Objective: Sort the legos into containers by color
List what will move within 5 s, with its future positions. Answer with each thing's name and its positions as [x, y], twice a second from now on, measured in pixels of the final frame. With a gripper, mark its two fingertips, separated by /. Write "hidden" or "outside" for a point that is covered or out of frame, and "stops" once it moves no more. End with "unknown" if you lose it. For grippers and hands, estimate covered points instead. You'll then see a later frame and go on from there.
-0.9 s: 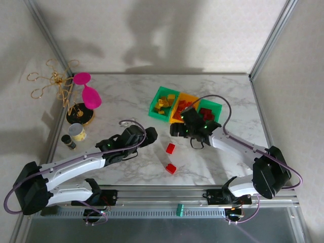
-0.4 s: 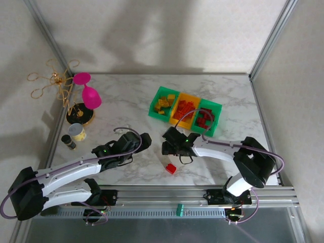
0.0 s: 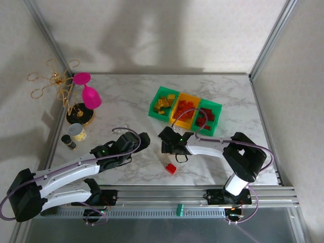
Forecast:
robot's left gripper: [130, 144]/[145, 136] [130, 144]/[145, 136] [134, 142]/[149, 135] [147, 134]/[163, 128] [153, 131]/[169, 127] [149, 133]/[165, 130] [136, 143]/[153, 138] [131, 147]/[148, 140] [130, 147]/[147, 140] [130, 147]/[147, 139] [134, 138]/[151, 131]
robot's right gripper: [166, 148]/[177, 148] [167, 147]/[174, 148] [169, 140]/[174, 141] [198, 116]/[204, 118] [203, 107]/[213, 111] [188, 116]/[202, 118] [170, 153]/[185, 149] [164, 174]/[176, 166] [166, 171]/[175, 165] [169, 168]/[174, 164] [185, 130]/[191, 130]

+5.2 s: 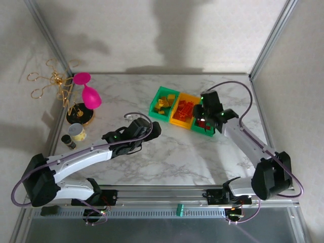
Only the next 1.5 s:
robot's left gripper: [139, 132]/[156, 126] [140, 127]/[156, 121] [111, 119]/[127, 110] [72, 134]/[87, 120]
robot's right gripper: [196, 111]/[202, 112] [203, 105]/[212, 108] [228, 96]/[244, 106] [234, 118]/[249, 128]

